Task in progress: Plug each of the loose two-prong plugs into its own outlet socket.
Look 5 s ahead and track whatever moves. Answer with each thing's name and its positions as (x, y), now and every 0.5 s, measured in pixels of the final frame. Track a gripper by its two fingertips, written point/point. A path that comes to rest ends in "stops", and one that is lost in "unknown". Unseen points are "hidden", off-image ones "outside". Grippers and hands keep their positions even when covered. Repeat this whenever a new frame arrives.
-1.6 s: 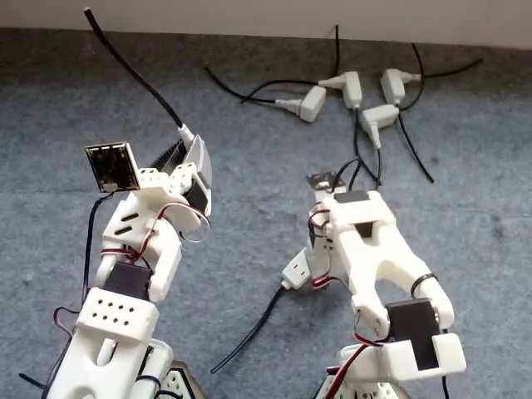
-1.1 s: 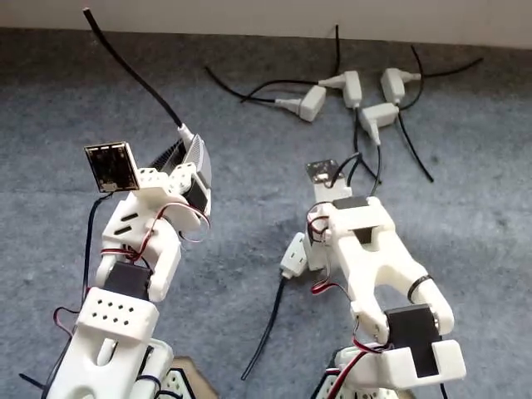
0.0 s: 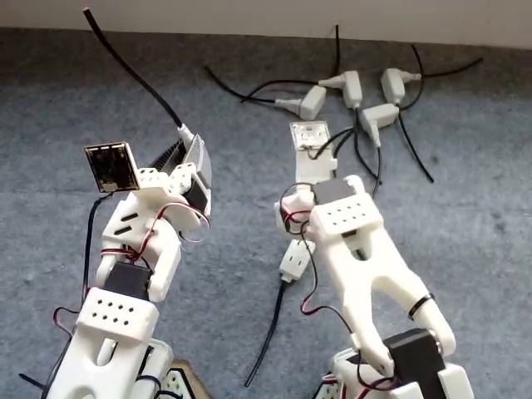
white outlet socket with black cord: (297, 260) (295, 262) (293, 264) (291, 265) (275, 249) (260, 233) (254, 217) (254, 201) (280, 189) (291, 186) (278, 190)
right gripper: (304, 238)/(327, 232) (298, 246)/(321, 241) (293, 254)/(316, 249) (287, 263)/(310, 258) (271, 250)/(294, 244) (256, 238)/(279, 230) (252, 224)/(274, 214) (256, 208)/(277, 197) (290, 183)/(310, 174) (302, 182)/(322, 175) (286, 202)/(308, 195)

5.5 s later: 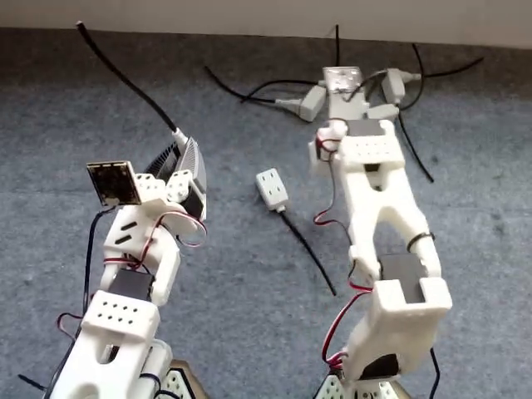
white two-prong plug with black cord: (184, 142) hidden hidden hidden hidden hidden hidden hidden hidden hidden (224, 99)
left gripper: (177, 143)/(191, 138) (214, 89)/(228, 87) (271, 106)/(283, 112) (270, 126)/(282, 132) (271, 138)/(283, 144) (275, 145)/(286, 150) (276, 160)/(287, 165) (274, 164)/(286, 169) (278, 166)/(289, 172) (269, 153)/(281, 157) (218, 101)/(231, 98)
right gripper: (325, 180)/(347, 179) (362, 222)/(383, 227) (366, 224)/(387, 231) (376, 216)/(394, 228) (376, 216)/(394, 228) (376, 216)/(394, 228) (376, 216)/(394, 228) (376, 216)/(394, 228) (376, 216)/(394, 228) (374, 216)/(393, 227) (360, 212)/(382, 216)

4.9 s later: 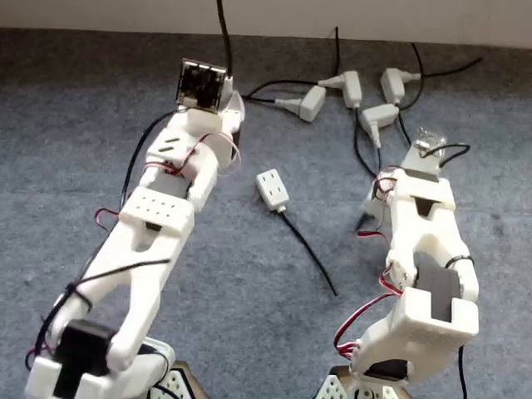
white two-prong plug with black cord: (229, 91) (201, 129) (194, 130) (187, 131) (180, 131) (203, 146) (226, 161) (230, 136) (248, 136) (243, 136) (243, 139)
white outlet socket with black cord: (273, 191) (273, 191) (280, 187) (288, 183) (295, 180) (296, 179) (297, 179) (298, 179) (298, 179) hidden hidden
left gripper: (224, 93)/(237, 91) (194, 131)/(209, 126) (187, 131)/(202, 126) (180, 132)/(195, 126) (172, 133)/(188, 126) (193, 148)/(211, 142) (214, 162)/(233, 158) (220, 139)/(240, 132) (240, 138)/(256, 131) (243, 138)/(251, 130) (244, 140)/(250, 134)
right gripper: (369, 218)/(391, 224) (323, 188)/(346, 185) (312, 190)/(334, 186) (300, 193)/(323, 187) (288, 195)/(311, 189) (301, 178)/(324, 172) (313, 161)/(337, 156) (324, 173)/(348, 169) (325, 185)/(349, 181) (302, 198)/(326, 192) (288, 195)/(312, 188)

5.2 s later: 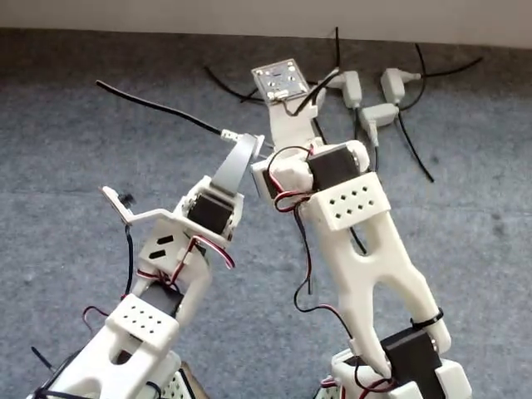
white two-prong plug with black cord: (244, 141) (231, 135) (236, 139) (249, 145) (258, 150) (254, 149) (247, 145) (250, 145) (255, 155) hidden hidden
left gripper: (244, 142)/(250, 136) (233, 138)/(238, 132) (238, 141)/(244, 134) (251, 148)/(257, 142) (260, 154)/(267, 147) (257, 153)/(264, 146) (249, 148)/(255, 142) (254, 150)/(260, 143) (259, 158)/(265, 152) (264, 147)/(272, 144) (270, 131)/(279, 132)
right gripper: (284, 192)/(308, 185) (282, 166)/(305, 159) (289, 149)/(313, 144) (295, 148)/(319, 144) (300, 170)/(324, 166) (294, 183)/(318, 179) (287, 181)/(311, 176) (287, 172)/(311, 166) (355, 169)/(380, 169) (370, 190)/(394, 192) (368, 216)/(392, 220)

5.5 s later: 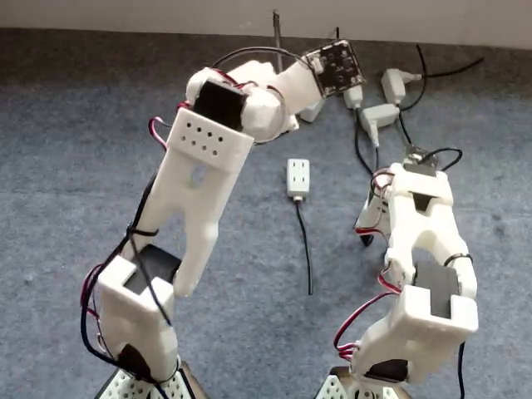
white two-prong plug with black cord: hidden (297, 146) hidden hidden hidden hidden hidden hidden (275, 191) hidden hidden
white outlet socket with black cord: (298, 179) (298, 179) (298, 179) (298, 179) (298, 179) (296, 181) (291, 193) (285, 205) (284, 216) (289, 223) (295, 230)
left gripper: (275, 116)/(287, 120) (293, 152)/(305, 152) (294, 161)/(307, 161) (290, 161)/(303, 161) (290, 164)/(303, 164) (288, 167)/(301, 167) (280, 177)/(293, 176) (272, 186)/(285, 186) (271, 195)/(284, 194) (281, 201)/(294, 201) (291, 208)/(303, 207)
right gripper: (367, 243)/(389, 247) (377, 239)/(393, 253) (380, 238)/(394, 253) (380, 238)/(394, 253) (380, 238)/(394, 253) (380, 238)/(394, 253) (380, 238)/(394, 253) (380, 238)/(394, 253) (390, 239)/(404, 254) (416, 242)/(430, 257) (441, 245)/(456, 260)

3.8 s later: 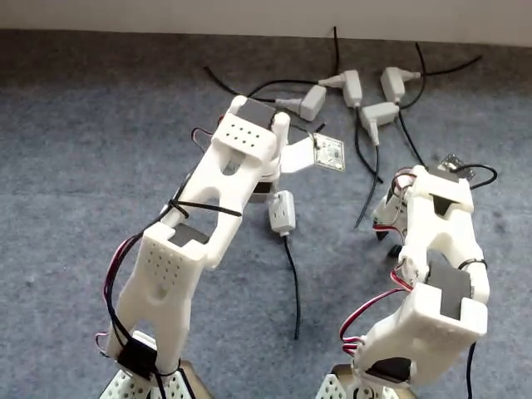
white outlet socket with black cord: (282, 213) (287, 220) (293, 228) (296, 232) (297, 231) (298, 228) (296, 224) (297, 225) (301, 223) (314, 212) (315, 210)
left gripper: (268, 192)/(280, 191) (277, 199)/(290, 198) (287, 205)/(299, 205) (293, 209)/(305, 209) (293, 209)/(306, 207) (294, 207)/(307, 205) (290, 203)/(303, 201) (291, 204)/(303, 202) (296, 203)/(309, 201) (309, 180)/(321, 177) (303, 151)/(315, 149)
right gripper: (380, 238)/(394, 253) (405, 241)/(420, 256) (431, 244)/(446, 259) (434, 237)/(452, 249) (421, 253)/(442, 259) (353, 259)/(377, 260) (344, 254)/(367, 255) (335, 248)/(358, 248) (369, 238)/(390, 246) (375, 239)/(396, 249) (364, 238)/(385, 246)

